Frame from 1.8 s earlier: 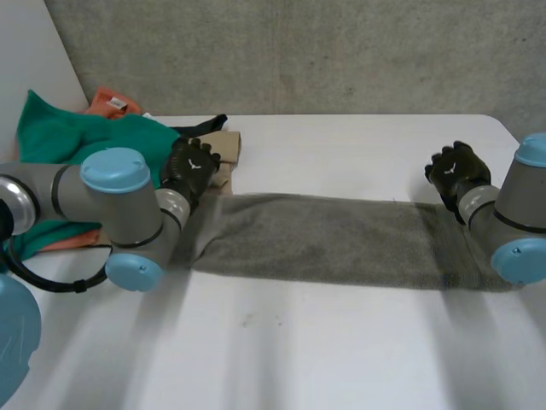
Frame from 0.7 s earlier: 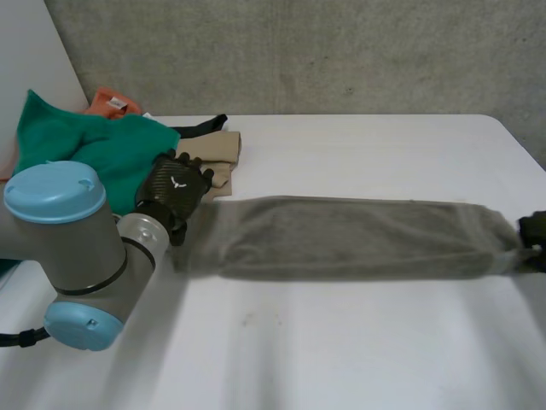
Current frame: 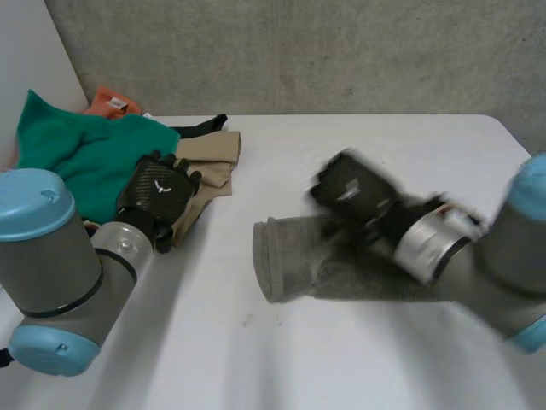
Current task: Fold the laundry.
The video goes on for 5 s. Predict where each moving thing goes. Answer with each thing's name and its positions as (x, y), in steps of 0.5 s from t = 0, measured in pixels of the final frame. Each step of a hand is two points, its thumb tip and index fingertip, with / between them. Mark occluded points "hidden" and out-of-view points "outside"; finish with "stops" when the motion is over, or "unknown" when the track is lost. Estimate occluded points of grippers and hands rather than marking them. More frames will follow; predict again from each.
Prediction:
gray towel: (363, 254) (352, 257) (332, 262) (317, 260) (311, 258) (309, 259) (311, 260) (310, 258) (338, 235) (469, 172) (504, 173)
left robot hand: (163, 249)/(198, 175) (250, 263)/(288, 187) (255, 273)/(291, 194) (241, 241)/(270, 155) (256, 253)/(282, 172) (265, 284)/(291, 211) (262, 271)/(298, 198) (277, 264)/(340, 184) (279, 269)/(343, 186) (278, 269)/(342, 186) (274, 272)/(337, 190)
right robot hand: (328, 228)/(313, 197) (401, 277)/(376, 219) (387, 266)/(361, 219) (347, 245)/(322, 182) (341, 266)/(317, 192) (347, 284)/(327, 216) (355, 283)/(341, 212) (353, 301)/(346, 236) (361, 252)/(362, 211) (489, 183)/(494, 152) (539, 190)/(544, 160)

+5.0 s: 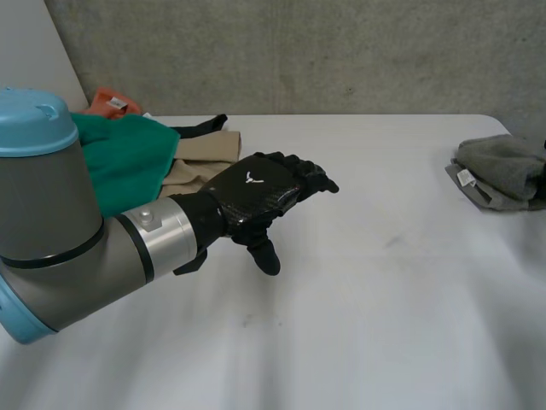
green towel: (85, 174) (85, 174) (85, 174) (83, 172) (140, 167) (251, 252) (249, 251) (256, 250) (325, 238) (329, 234) (308, 234)
left robot hand: (274, 272)/(337, 190) (248, 210)/(297, 125) (160, 201)/(196, 133) (112, 184)/(130, 141) (203, 130)/(219, 94) (363, 250)/(412, 155) (248, 239)/(283, 177) (167, 220)/(190, 184) (226, 224)/(244, 192) (227, 221)/(243, 190) (214, 207)/(229, 176)
right robot hand: (539, 190)/(544, 160) outside (414, 223)/(386, 149) (417, 241)/(388, 168) (436, 243)/(409, 170) (450, 237)/(427, 163) (392, 282)/(366, 214) (360, 294)/(336, 243) (403, 195)/(377, 163) (426, 215)/(405, 163) (404, 286)/(387, 232)

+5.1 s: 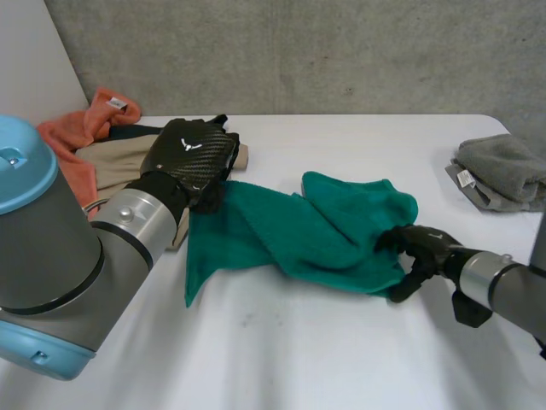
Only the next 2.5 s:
green towel: (307, 234) (336, 248) (332, 140) (315, 153) (314, 211) (317, 212)
left robot hand: (214, 207)/(229, 175) (214, 247)/(231, 216) (190, 130)/(203, 102) (188, 179)/(203, 146) (178, 247)/(216, 204) (184, 235)/(226, 199)
right robot hand: (393, 297)/(376, 247) (449, 264)/(424, 230) (471, 139)/(452, 108) (445, 177)/(426, 140) (440, 253)/(418, 214) (447, 257)/(425, 220)

